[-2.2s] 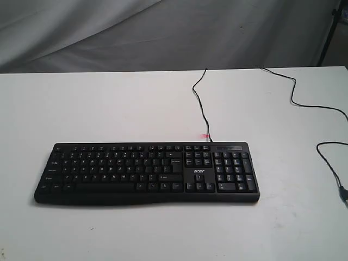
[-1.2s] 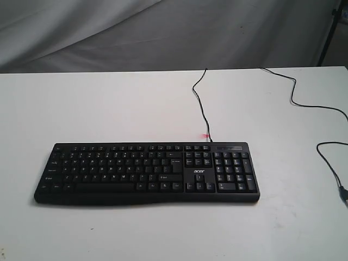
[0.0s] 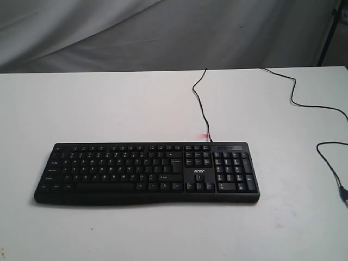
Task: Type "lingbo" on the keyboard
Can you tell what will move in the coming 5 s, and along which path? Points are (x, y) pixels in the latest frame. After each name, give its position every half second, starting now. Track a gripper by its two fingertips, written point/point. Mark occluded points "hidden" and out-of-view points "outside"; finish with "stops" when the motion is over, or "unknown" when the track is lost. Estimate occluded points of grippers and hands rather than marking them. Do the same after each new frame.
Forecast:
robot's right gripper: outside (210, 122)/(210, 122) (116, 147)/(116, 147) (108, 156)/(108, 156) (131, 154)/(131, 154) (132, 157)/(132, 157) (133, 161)/(133, 161) (134, 163)/(134, 163) (138, 164)/(138, 164) (137, 160)/(137, 160) (124, 148)/(124, 148)

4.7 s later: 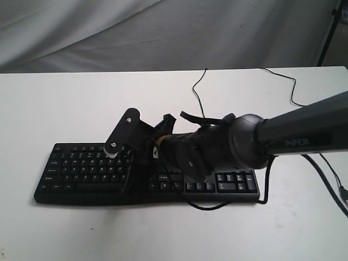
robot's right gripper: (129, 152)/(129, 152) (126, 154)/(126, 154) (124, 151)/(124, 151) (126, 156)/(126, 156) (126, 158)/(126, 158) (126, 159)/(126, 159) (117, 149)/(117, 149) (105, 175)/(105, 175) (110, 172)/(110, 172) (109, 170)/(109, 170) (111, 175)/(111, 175)

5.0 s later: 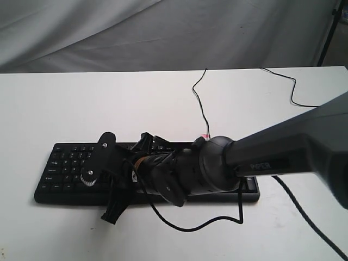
robot's right gripper: (111, 175)/(111, 175) (104, 160)/(104, 160) (95, 151)/(95, 151) (95, 159)/(95, 159) (97, 165)/(97, 165) (97, 165)/(97, 165) (98, 168)/(98, 168) (96, 158)/(96, 158) (95, 167)/(95, 167) (95, 171)/(95, 171) (99, 172)/(99, 172)

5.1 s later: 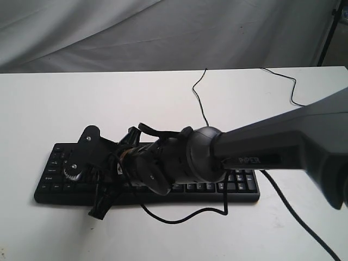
robot's right gripper: (99, 172)/(99, 172) (101, 176)/(101, 176) (103, 153)/(103, 153) (134, 150)/(134, 150) (134, 149)/(134, 149) (136, 155)/(136, 155) (136, 156)/(136, 156) (130, 133)/(130, 133) (176, 114)/(176, 114) (225, 136)/(225, 136) (231, 133)/(231, 133)

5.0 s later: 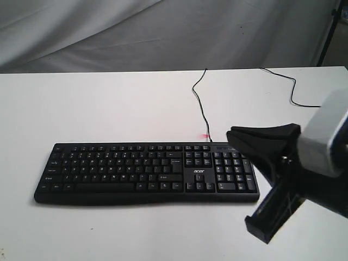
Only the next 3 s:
robot's right gripper: (231, 133)/(231, 133) outside outside outside outside outside outside

